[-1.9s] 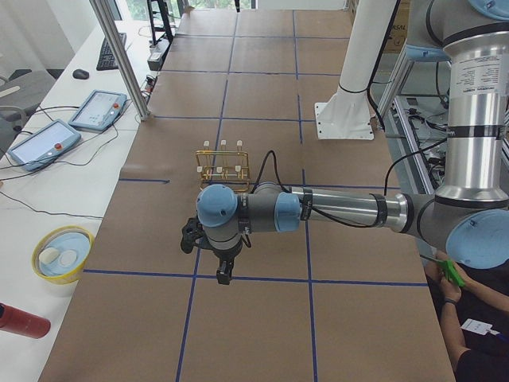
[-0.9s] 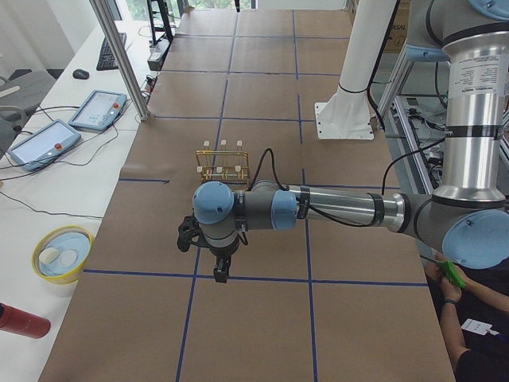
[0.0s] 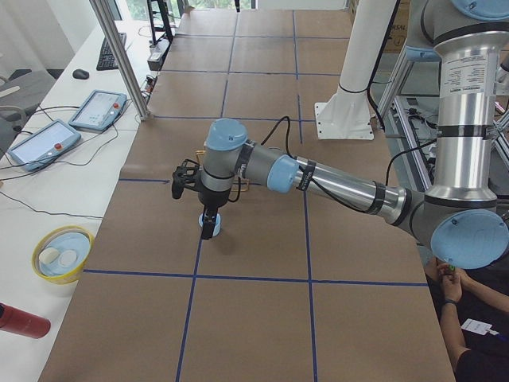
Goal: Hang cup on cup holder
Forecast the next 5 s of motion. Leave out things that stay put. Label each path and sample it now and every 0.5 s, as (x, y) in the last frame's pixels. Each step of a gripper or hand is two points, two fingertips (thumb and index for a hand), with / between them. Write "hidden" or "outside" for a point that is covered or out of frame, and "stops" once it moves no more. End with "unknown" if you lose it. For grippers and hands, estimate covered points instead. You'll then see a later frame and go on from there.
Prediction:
human hand on the left: (457, 272)/(449, 270) (451, 277)/(444, 274) (448, 277)/(440, 274) (446, 276)/(436, 274) (445, 275)/(435, 274) (449, 276)/(440, 273) (451, 277)/(443, 272) (452, 278)/(445, 273) (454, 277)/(447, 272) (457, 276)/(448, 272) (459, 275)/(450, 271)
robot's left gripper: (205, 239)/(209, 214) (216, 214)/(217, 192) (229, 214)/(226, 194) (228, 215)/(223, 195) (226, 223)/(221, 202) (226, 228)/(220, 208) (221, 230)/(215, 210) (217, 232)/(210, 213) (214, 235)/(208, 216) stops

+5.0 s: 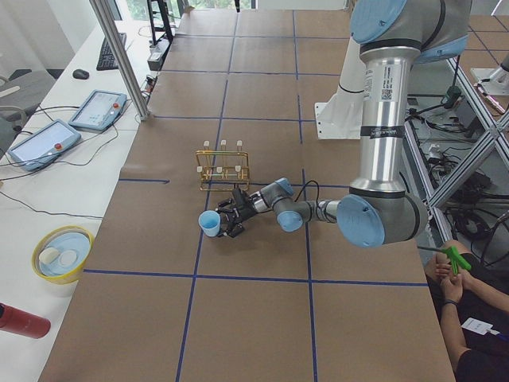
light blue cup: (210, 223) (210, 223) (210, 223) (209, 226) (209, 228) (206, 226) (200, 219) (199, 203) (201, 183) (207, 173) (214, 162)
green-handled tool: (454, 259) (452, 265) (451, 269) (450, 266) (448, 263) (448, 262) (450, 261) (450, 260) (449, 259) (452, 264) (455, 268)
robot's left gripper: (217, 236)/(211, 217) (217, 238)/(211, 220) (214, 242)/(208, 223) (213, 242)/(206, 223) (211, 242)/(205, 225) (206, 239)/(201, 225) (199, 230)/(194, 215) (205, 219)/(201, 203) (203, 195)/(199, 177) (206, 173)/(200, 156) (215, 159)/(206, 148)

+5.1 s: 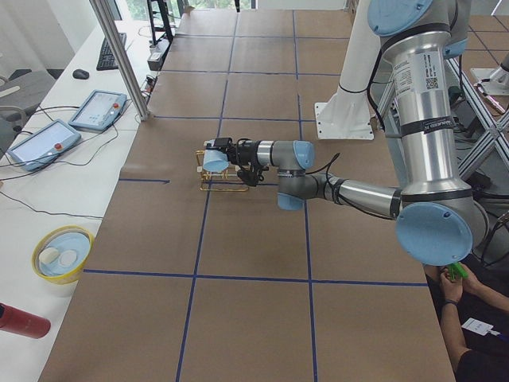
light blue cup: (216, 159) (220, 152) (227, 152) (233, 154) (237, 154) (237, 155) (236, 158) (236, 160) (236, 166) (238, 174) (239, 177)
green-handled tool: (456, 269) (453, 270) (451, 270) (450, 270) (451, 263) (452, 258) (452, 262) (452, 266) (451, 269) (451, 269) (454, 261)
robot's left gripper: (216, 156)/(207, 147) (220, 149)/(211, 146) (227, 149)/(219, 152) (233, 149)/(229, 157) (234, 144)/(231, 156) (233, 144)/(231, 157) (232, 147)/(230, 159) (232, 151)/(230, 164) (232, 152)/(230, 164) (234, 149)/(232, 166) (230, 144)/(226, 159)

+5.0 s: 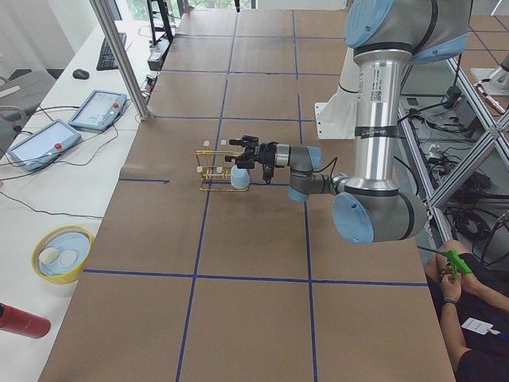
green-handled tool: (454, 261) (452, 269) (455, 272) (459, 274) (456, 273) (452, 271) (449, 270) (449, 268) (454, 266) (453, 268) (450, 271)
robot's left gripper: (230, 144)/(226, 159) (217, 142)/(208, 150) (207, 163)/(193, 159) (206, 182)/(187, 168) (202, 201)/(182, 180) (205, 224)/(188, 200) (211, 248)/(201, 221) (218, 264)/(217, 236) (229, 273)/(235, 245) (237, 271)/(242, 242) (233, 273)/(237, 243)

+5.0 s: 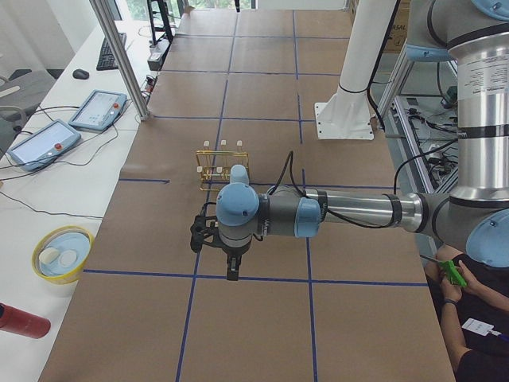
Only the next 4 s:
robot's left gripper: (233, 273)/(237, 243) (231, 275)/(233, 244) (229, 280)/(230, 249) stops

